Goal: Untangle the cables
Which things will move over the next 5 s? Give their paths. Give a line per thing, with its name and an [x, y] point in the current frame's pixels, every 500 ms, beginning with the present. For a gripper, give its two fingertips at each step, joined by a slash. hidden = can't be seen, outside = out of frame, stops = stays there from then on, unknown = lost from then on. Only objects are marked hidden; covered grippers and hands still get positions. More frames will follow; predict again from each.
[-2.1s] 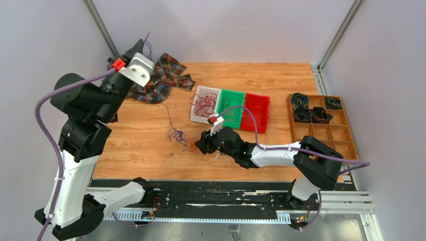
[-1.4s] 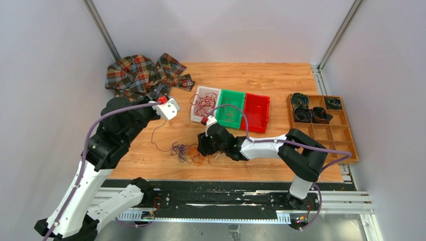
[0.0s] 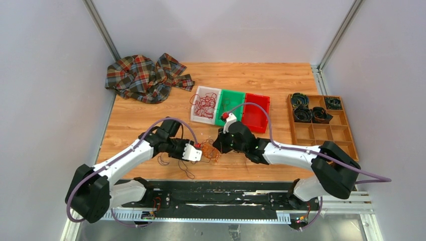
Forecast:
purple cable: [176, 158] [178, 158] [185, 144] [176, 142] [169, 142] [167, 140] [164, 139] stops
orange cable: [210, 151] [210, 152] [207, 148] [199, 146] stops
coiled orange cable: [210, 151] [210, 152] [207, 148] [199, 146] stops
robot's left gripper: [187, 148]/[185, 155] [189, 150]/[189, 151] [177, 132]/[177, 132] [161, 137]/[161, 137] [154, 133]/[154, 133] [152, 129]/[152, 129] [162, 128]/[165, 141] [178, 129]/[178, 146] [193, 129]/[192, 141] [194, 135]/[193, 143] [193, 130]/[195, 144]
robot's right gripper: [213, 144]/[214, 144] [217, 147]/[218, 147] [233, 144]/[233, 144] [254, 137]/[255, 137] [263, 126]/[264, 125] [208, 147]/[217, 142] [192, 145]/[195, 142] [194, 140]/[195, 140] [197, 141]/[197, 141] [197, 139]/[197, 139] [198, 137]/[199, 137]

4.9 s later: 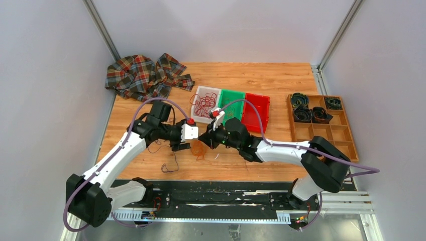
orange cable: [198, 148] [198, 147] [196, 139] [196, 135] [195, 133] [194, 130] [197, 128] [203, 121] [209, 114] [215, 110] [204, 91]
coiled orange cable: [198, 148] [198, 147] [196, 139] [196, 135] [195, 133] [194, 130] [197, 129] [203, 123] [212, 119] [225, 122] [232, 131]
robot's left gripper: [192, 133]/[192, 147] [197, 135]/[199, 142] [196, 128]/[196, 128] [195, 121]/[195, 121] [194, 120]/[194, 120] [194, 115]/[194, 115] [195, 117]/[195, 117] [201, 117]/[201, 117] [202, 109]/[202, 109] [195, 97]/[195, 97] [172, 46]/[172, 46]
robot's right gripper: [198, 138]/[199, 137] [199, 136]/[199, 135] [201, 135]/[201, 135] [199, 130]/[208, 124] [199, 125]/[209, 118] [198, 119]/[209, 112] [194, 115]/[205, 108] [189, 114]/[201, 107] [198, 128]/[208, 123] [219, 126]/[220, 126] [228, 132]/[229, 132]

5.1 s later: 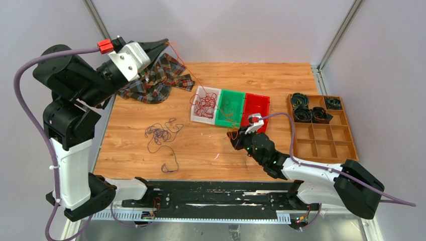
orange cable: [202, 89] [184, 86] [166, 83] [162, 80] [162, 77] [168, 71] [168, 69] [150, 82] [172, 79] [205, 64] [220, 63]
coiled orange cable: [233, 132] [214, 135] [194, 137] [192, 137] [195, 137] [190, 140] [186, 138] stops
robot's left gripper: [169, 41]/[169, 41] outside outside outside outside outside outside outside outside [191, 5]/[191, 5] outside
robot's right gripper: [228, 132]/[229, 132] [229, 141]/[233, 141] [228, 146]/[236, 145] [213, 137]/[224, 132] [170, 125]/[179, 111] [178, 121]/[184, 115] [187, 134]/[189, 132] [191, 141]/[197, 137] [187, 124]/[197, 117] [211, 110]/[221, 106] [226, 105]/[236, 103]

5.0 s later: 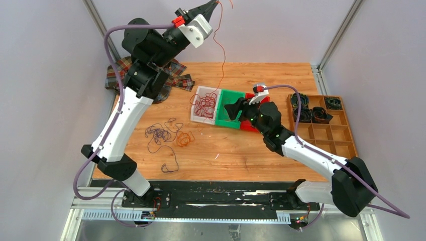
orange cable: [221, 63] [225, 63] [233, 63] [239, 65] [237, 70] [233, 75] [235, 87] [231, 108] [231, 111] [235, 109] [239, 108]
robot's left gripper: outside outside outside outside [241, 11]/[241, 11] [240, 5]/[240, 5] [237, 29]/[237, 29] [233, 64]/[233, 64] [235, 101]/[235, 101] [252, 97]/[252, 97] [261, 96]/[261, 96]
robot's right gripper: [226, 105]/[237, 103] [230, 106]/[241, 105] [243, 109]/[255, 110] [246, 114]/[257, 114] [249, 118]/[261, 119] [252, 124]/[264, 125] [254, 127]/[265, 128] [254, 127]/[265, 128] [255, 127]/[266, 129] [255, 124]/[266, 127] [241, 116]/[252, 117]

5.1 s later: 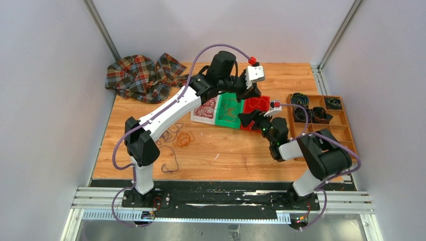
orange cable: [240, 108] [231, 110] [230, 109] [230, 110] [230, 111] [231, 113] [230, 111] stops
robot's left gripper: [260, 95]/[260, 95] [235, 93]/[235, 93] [220, 77]/[220, 77] [214, 82]/[214, 82] [234, 92]/[234, 92] [235, 102]/[235, 102] [236, 86]/[237, 100] [215, 89]/[217, 108] [168, 114]/[175, 129] [153, 114]/[165, 128] [146, 108]/[160, 121]
robot's right gripper: [239, 114]/[250, 114] [238, 109]/[249, 108] [240, 124]/[249, 123] [250, 125]/[260, 125] [256, 127]/[266, 128] [259, 129]/[269, 130] [259, 126]/[268, 127] [256, 123]/[266, 123] [206, 126]/[215, 122] [188, 133]/[195, 128] [186, 132]/[190, 129]

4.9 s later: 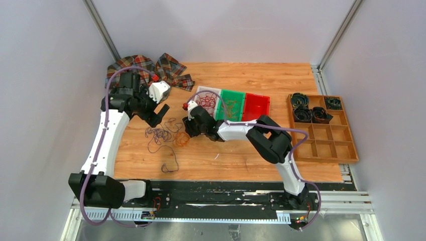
coiled orange cable: [182, 138] [182, 140] [182, 140] [182, 141] [185, 141] [205, 131] [227, 112] [228, 109] [232, 111] [232, 112] hidden
robot's left gripper: [147, 108]/[161, 121] [144, 107]/[159, 121] [144, 107]/[159, 121] [144, 107]/[158, 121] [144, 107]/[159, 121] [149, 111]/[162, 126] [153, 120]/[166, 133] [138, 110]/[155, 121] [135, 109]/[153, 120] [138, 115]/[154, 126] [148, 121]/[159, 133]
robot's right gripper: [186, 132]/[190, 128] [193, 136]/[194, 136] [191, 132]/[201, 126] [184, 140]/[188, 137] [191, 138]/[191, 137] [212, 125]/[213, 125] [232, 108]/[232, 108] [233, 95]/[233, 95] [233, 96]/[240, 93] [227, 99]/[240, 94] [219, 124]/[225, 120]

